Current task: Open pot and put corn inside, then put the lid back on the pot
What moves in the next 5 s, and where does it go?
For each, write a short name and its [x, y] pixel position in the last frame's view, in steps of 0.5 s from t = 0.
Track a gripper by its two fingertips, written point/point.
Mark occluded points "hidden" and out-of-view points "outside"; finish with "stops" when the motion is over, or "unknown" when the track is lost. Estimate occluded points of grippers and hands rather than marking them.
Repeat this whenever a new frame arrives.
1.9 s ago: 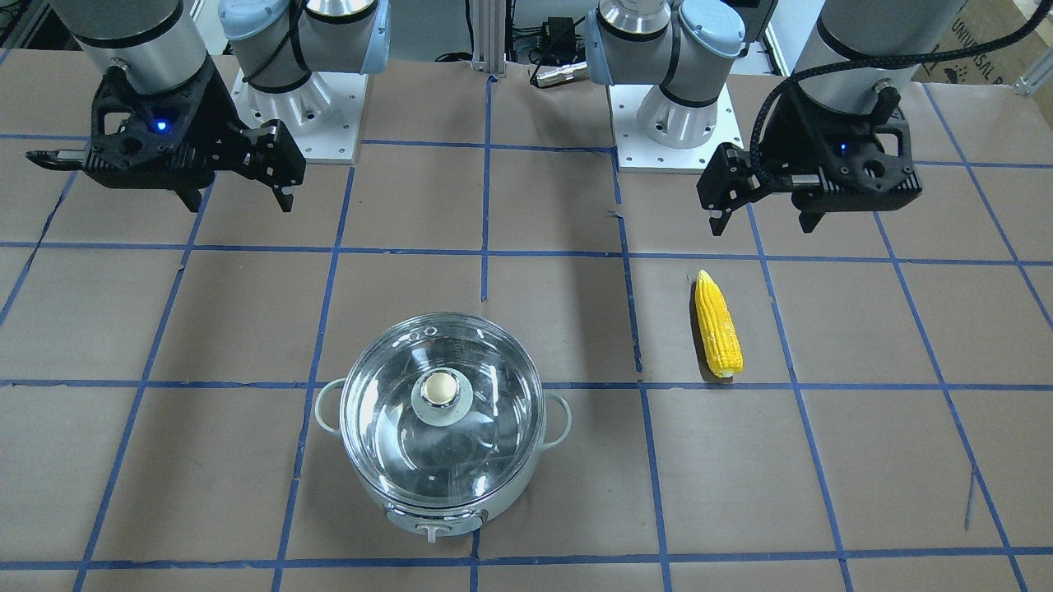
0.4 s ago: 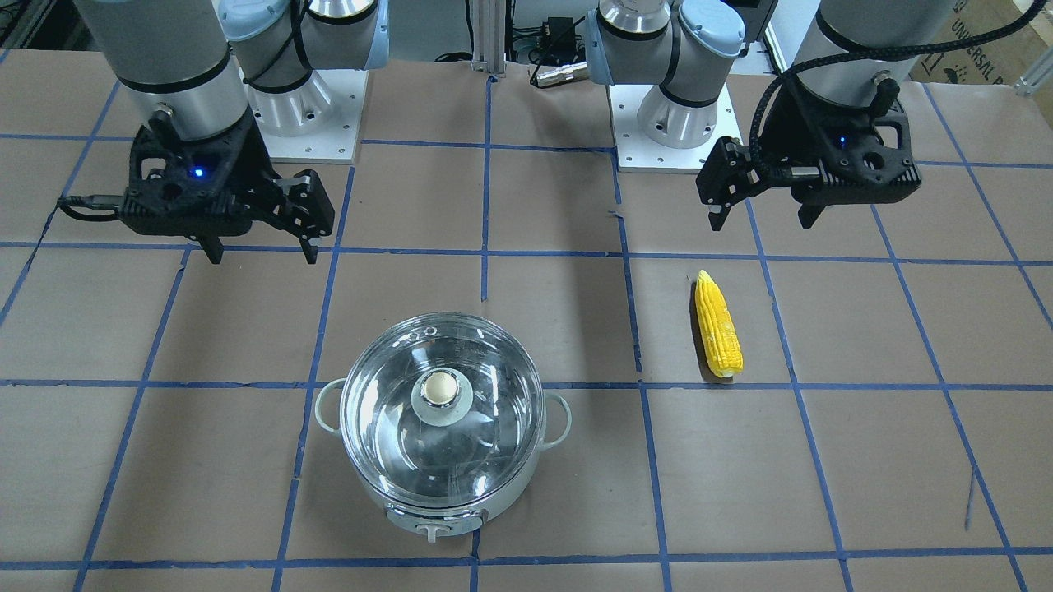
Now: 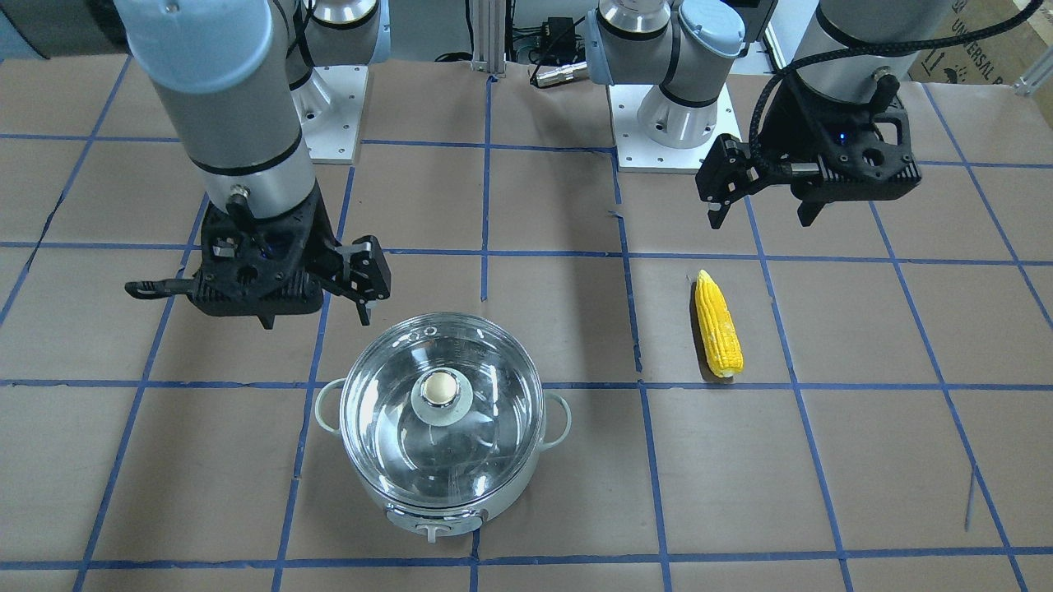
glass pot lid with knob: [441, 408] [441, 408] [441, 408] [441, 408] [441, 408] [439, 409] [437, 410] [435, 411] [367, 391] [282, 365] [202, 346]
robot's left gripper: [799, 223]/[717, 224] [798, 226]/[717, 228] [798, 223]/[717, 224] [798, 222]/[717, 222] [799, 221]/[717, 221] [799, 221]/[717, 221] [799, 221]/[717, 221] [799, 221]/[717, 221] [800, 219]/[718, 220] [784, 244]/[709, 243] [757, 308]/[694, 305]
robot's right gripper: [364, 323]/[276, 325] [439, 387]/[359, 393] [456, 400]/[384, 405] [458, 404]/[386, 407] [459, 406]/[387, 409] [461, 402]/[392, 405] [461, 404]/[398, 407] [450, 407]/[410, 409] [445, 397]/[402, 400] [357, 368]/[304, 371] [206, 331]/[147, 334]

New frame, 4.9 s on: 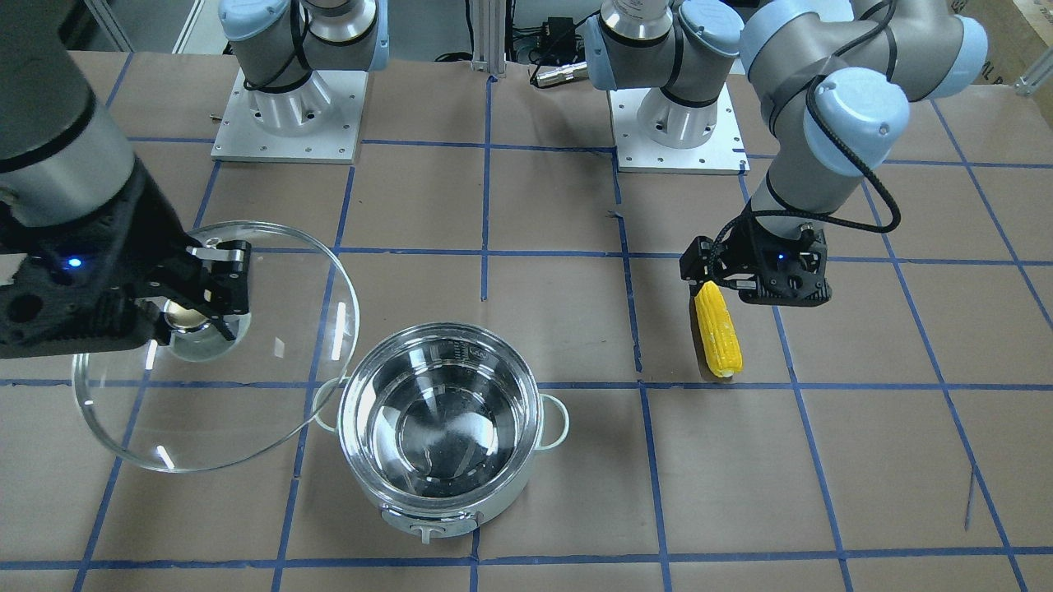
glass pot lid with knob: [216, 345] [149, 348] [118, 353] [114, 361] [113, 366] [114, 367] [115, 368] [116, 369] [127, 373] [174, 384] [221, 395]
yellow corn cob: [717, 326] [717, 326] [718, 327] [719, 328] [681, 339] [610, 356] [540, 374] [486, 403] [443, 426] [437, 428] [431, 430]
robot's left gripper: [759, 298]/[694, 295] [755, 335]/[697, 331] [747, 349]/[694, 345] [735, 352]/[697, 349] [729, 359]/[713, 357] [692, 375]/[672, 373] [558, 395]/[535, 392] [484, 424]/[463, 420] [469, 441]/[442, 436] [498, 450]/[424, 435] [623, 401]/[541, 390]
robot's right gripper: [232, 335]/[173, 339] [156, 334]/[97, 335] [112, 343]/[53, 342] [117, 356]/[60, 355] [119, 359]/[62, 358] [121, 362]/[64, 361] [122, 362]/[65, 361] [124, 363]/[67, 361] [125, 365]/[69, 363] [125, 363]/[69, 362] [196, 373]/[141, 372]

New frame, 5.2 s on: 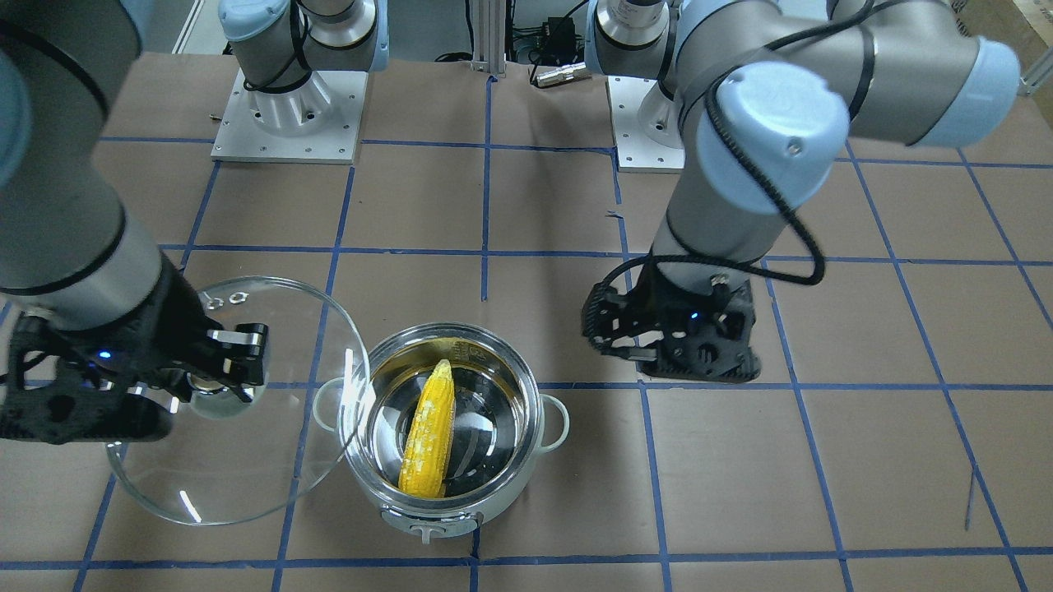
glass pot lid with knob: [239, 400] [304, 402] [369, 404] [427, 407] [431, 410] [435, 413] stops
robot's left gripper: [682, 362]/[600, 355] [754, 248]/[672, 247] [764, 232]/[681, 232] [774, 218]/[692, 218] [802, 208]/[722, 213] stops
robot's right gripper: [243, 391]/[189, 391] [372, 414]/[324, 414] [419, 399]/[376, 400] [440, 402]/[398, 403] [446, 409]/[405, 410] [451, 406]/[410, 408] [456, 407]/[415, 408] [457, 409]/[417, 410] [470, 410]/[421, 412] [471, 412]/[392, 414] [368, 407]/[274, 409]

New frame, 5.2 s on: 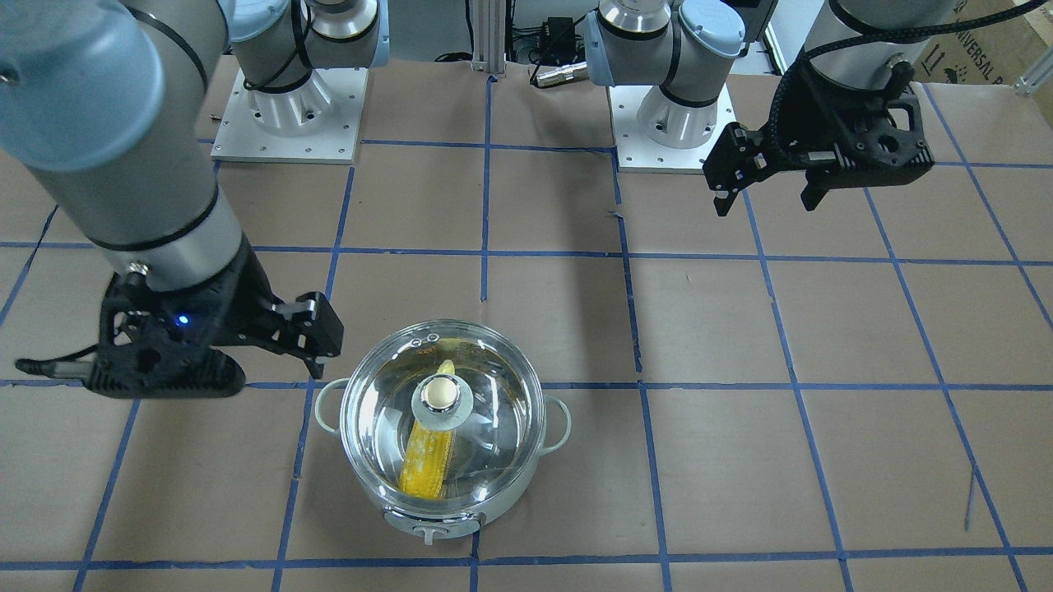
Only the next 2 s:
robot's right gripper: [320, 375]/[222, 376] [282, 252]/[190, 250] [291, 188]/[203, 186] stops

